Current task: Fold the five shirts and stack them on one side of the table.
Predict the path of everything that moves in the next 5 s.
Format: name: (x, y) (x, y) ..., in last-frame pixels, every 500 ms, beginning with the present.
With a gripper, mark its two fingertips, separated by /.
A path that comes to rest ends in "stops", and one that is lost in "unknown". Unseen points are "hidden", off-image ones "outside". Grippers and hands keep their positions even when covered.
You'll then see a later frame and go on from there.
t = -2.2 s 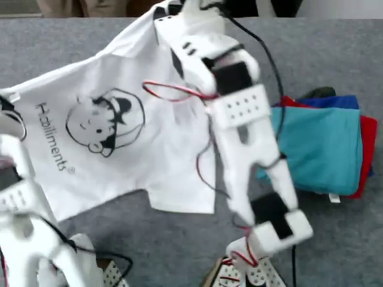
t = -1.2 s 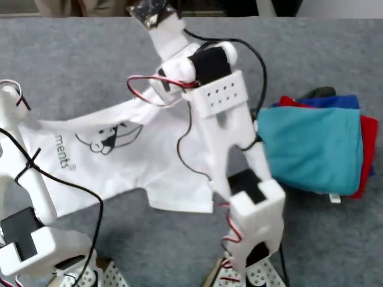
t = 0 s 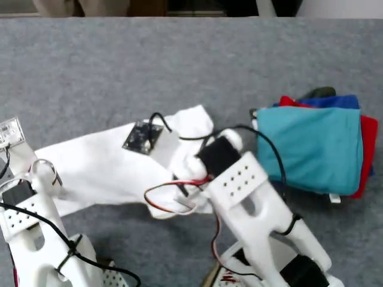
left gripper: (60, 191)/(55, 194) (55, 185)/(45, 191) (46, 175)/(28, 186) (47, 160)/(30, 173) (46, 156)/(37, 162) (40, 151)/(34, 154) (45, 159)/(36, 165) (53, 172)/(40, 179) (62, 184)/(45, 193) (48, 202)/(35, 207) (39, 211)/(26, 216)
right gripper: (190, 197)/(196, 194) (189, 190)/(199, 183) (185, 176)/(203, 163) (172, 154)/(191, 142) (174, 134)/(183, 129) (172, 123)/(179, 120) (176, 123)/(184, 119) (183, 125)/(192, 121) (189, 127)/(200, 122) (190, 130)/(201, 124) (189, 132)/(200, 126)

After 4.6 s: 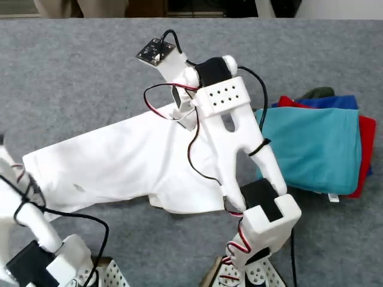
white printed T-shirt: (128, 164) (128, 164) (128, 164) (128, 164) (128, 165) (127, 166) (127, 166) (127, 166) (123, 161) (117, 151) (115, 149)
left gripper: (44, 206)/(32, 209) (37, 212)/(24, 218) (56, 186)/(39, 193) (63, 176)/(47, 182) (56, 194)/(48, 197) (57, 204)/(48, 206) (54, 193)/(45, 195) (50, 182)/(42, 185) (44, 166)/(37, 168) (35, 145)/(28, 148) (26, 135)/(17, 142)
right gripper: (190, 130)/(201, 124) (189, 133)/(200, 127) (189, 133)/(200, 127) (189, 134)/(200, 128) (189, 137)/(199, 131) (187, 138)/(197, 132) (183, 136)/(193, 131) (180, 134)/(188, 130) (177, 126)/(185, 122) (175, 111)/(182, 109) (171, 103)/(181, 99)

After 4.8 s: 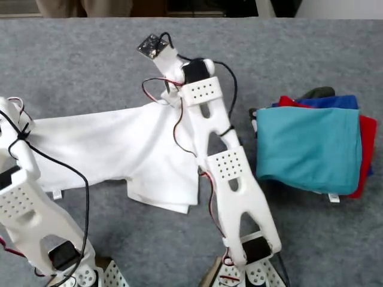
white printed T-shirt: (115, 149) (115, 149) (115, 149) (115, 149) (114, 150) (113, 152) (112, 153) (109, 151) (106, 148) stops
left gripper: (31, 136)/(24, 141) (18, 133)/(6, 142) outside outside outside outside outside outside outside outside outside
right gripper: (174, 105)/(181, 103) (166, 100)/(182, 93) (156, 139)/(171, 129) (146, 177)/(160, 165) (140, 201)/(152, 189) (140, 203)/(148, 197) (135, 198)/(141, 193) (131, 166)/(137, 161) (127, 140)/(134, 134) (122, 130)/(130, 122) (129, 146)/(144, 132)

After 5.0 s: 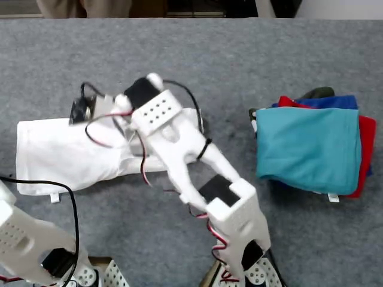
white printed T-shirt: (106, 148) (106, 148) (106, 148) (106, 148) (106, 148) (106, 148) (106, 148) (106, 148) (101, 151) (89, 154) (74, 156)
left gripper: outside outside outside outside outside outside (27, 151)/(18, 164) (30, 153)/(23, 162) (26, 156)/(21, 161) (17, 156)/(13, 159) (10, 152)/(6, 156)
right gripper: (129, 146)/(144, 132) (133, 155)/(146, 142) (128, 128)/(142, 117) (116, 152)/(130, 139) (112, 138)/(127, 125) (132, 108)/(147, 95) (157, 109)/(172, 97) (166, 109)/(182, 98) (166, 109)/(182, 98) (167, 102)/(183, 92) (169, 91)/(184, 81)

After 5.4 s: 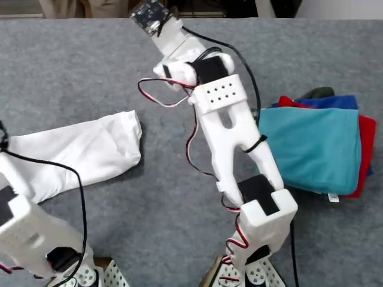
white printed T-shirt: (63, 157) (81, 152) (95, 148) (93, 149) stops
left gripper: (5, 149)/(1, 153) (58, 139)/(53, 140) (105, 129)/(99, 129) (126, 126)/(118, 126) (136, 121)/(118, 124) (112, 120)/(88, 125) (47, 129)/(27, 135) (17, 140)/(2, 147) outside outside outside
right gripper: (170, 83)/(186, 73) (183, 79)/(199, 70) (194, 75)/(211, 68) (194, 75)/(211, 68) (194, 75)/(211, 68) (193, 76)/(210, 69) (177, 83)/(193, 74) (130, 107)/(145, 93) (91, 133)/(106, 117) (99, 139)/(110, 125) (105, 141)/(113, 132)

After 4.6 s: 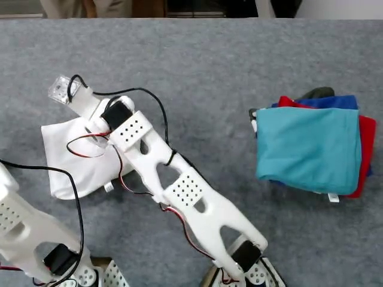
right gripper: (101, 140)/(111, 127) (106, 142)/(113, 134) (117, 147)/(124, 140) (114, 133)/(121, 126) (109, 140)/(116, 133) (113, 150)/(121, 143) (129, 160)/(136, 152) (112, 158)/(119, 150) (113, 171)/(120, 164) (110, 167)/(117, 160) (103, 155)/(110, 148)

